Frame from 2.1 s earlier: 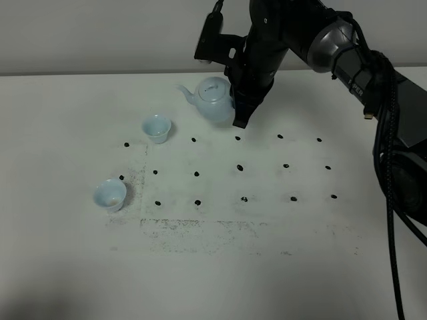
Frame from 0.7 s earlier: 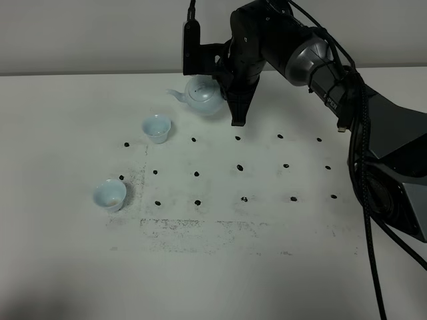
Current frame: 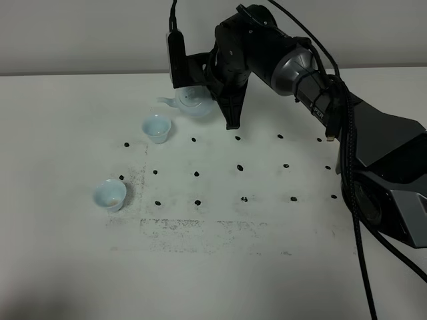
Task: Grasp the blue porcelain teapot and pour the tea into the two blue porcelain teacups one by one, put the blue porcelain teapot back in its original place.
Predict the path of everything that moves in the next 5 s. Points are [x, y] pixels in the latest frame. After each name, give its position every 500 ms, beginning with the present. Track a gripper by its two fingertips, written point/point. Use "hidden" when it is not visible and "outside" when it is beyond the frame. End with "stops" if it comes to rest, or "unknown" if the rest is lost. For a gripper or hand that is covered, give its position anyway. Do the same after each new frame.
pale blue porcelain teapot: [195, 99] [191, 99] [191, 97] [189, 99] [191, 98] [190, 96] [189, 94] [187, 93] stops
black robot gripper: [222, 101]/[223, 94] [219, 99]/[219, 93] [218, 96]/[218, 90] [216, 97]/[215, 90] [218, 95]/[217, 88] [216, 91]/[214, 85] [214, 88]/[212, 82] [211, 86]/[209, 80] [211, 85]/[208, 79] stops

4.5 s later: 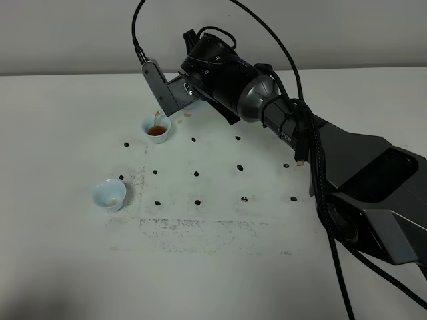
pale blue porcelain teapot: [187, 91] [187, 90] [187, 90] [187, 90] [187, 90] [187, 91] [186, 95] [186, 95] [185, 80] [188, 91] [194, 112]
black robot gripper: [211, 83]/[208, 77] [211, 82]/[208, 76] [211, 82]/[207, 76] [211, 82]/[207, 76] [211, 82]/[207, 76] [211, 83]/[208, 77] [211, 88]/[208, 82] [212, 90]/[210, 83] [212, 82]/[212, 75] [209, 108]/[215, 103] [211, 131]/[217, 127]

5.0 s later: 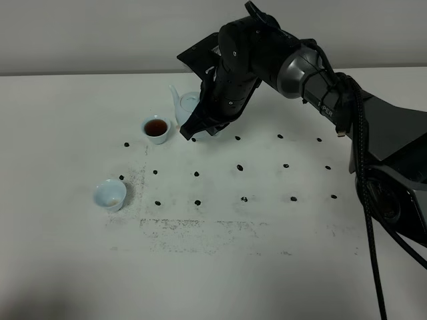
pale blue porcelain teapot: [194, 113] [195, 118] [205, 108] [219, 113] [204, 160] [178, 180] [170, 176] [166, 174] [163, 164] [156, 163] [151, 164]
black robot gripper: [211, 133]/[218, 129] [213, 138]/[219, 134] [224, 130]/[230, 125] [242, 137]/[247, 132] [231, 177]/[234, 171] [207, 190]/[209, 183] [200, 182]/[201, 175] [195, 178]/[196, 171] [192, 166]/[192, 159] [184, 162]/[184, 154] [178, 159]/[177, 152]

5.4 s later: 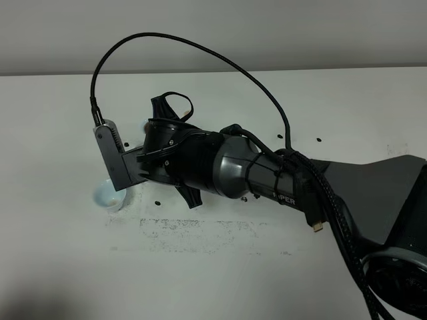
pale blue porcelain teapot: [148, 164] [145, 163] [142, 162] [141, 160] [136, 165] [136, 164] [136, 164] [136, 163] stops
black robot gripper: [175, 157]/[172, 151] [170, 154]/[167, 147] [166, 150]/[162, 144] [163, 147]/[159, 141] [158, 152]/[154, 146] [159, 151]/[155, 145] [159, 151]/[155, 145] [159, 149]/[154, 143] [159, 147]/[154, 141] stops

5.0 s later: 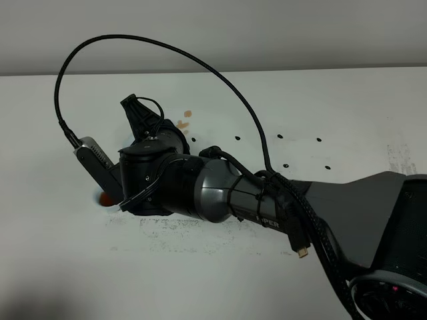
pale blue porcelain teapot: [137, 160] [137, 160] [138, 162] [138, 164] [144, 161] [168, 142] [191, 123] [222, 124] [239, 154] [241, 171] [243, 184]
black robot gripper: [159, 145]/[154, 139] [159, 145]/[154, 139] [160, 148]/[155, 142] [161, 150]/[157, 145] [167, 151]/[164, 146] [189, 147]/[190, 141] [212, 142]/[216, 137] [242, 149]/[248, 144] [255, 178]/[261, 174] [256, 193]/[262, 189] [256, 208]/[262, 204]

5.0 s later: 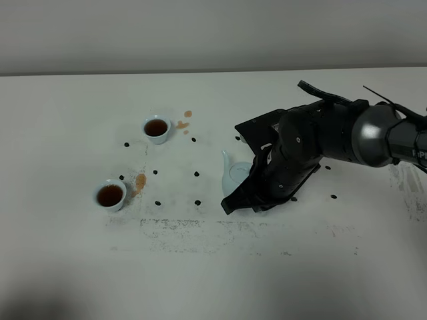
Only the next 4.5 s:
black robot gripper: [256, 209]/[262, 205] [254, 209]/[260, 205] [253, 209]/[261, 205] [253, 206]/[265, 201] [252, 204]/[268, 197] [264, 183]/[284, 177] outside outside outside outside

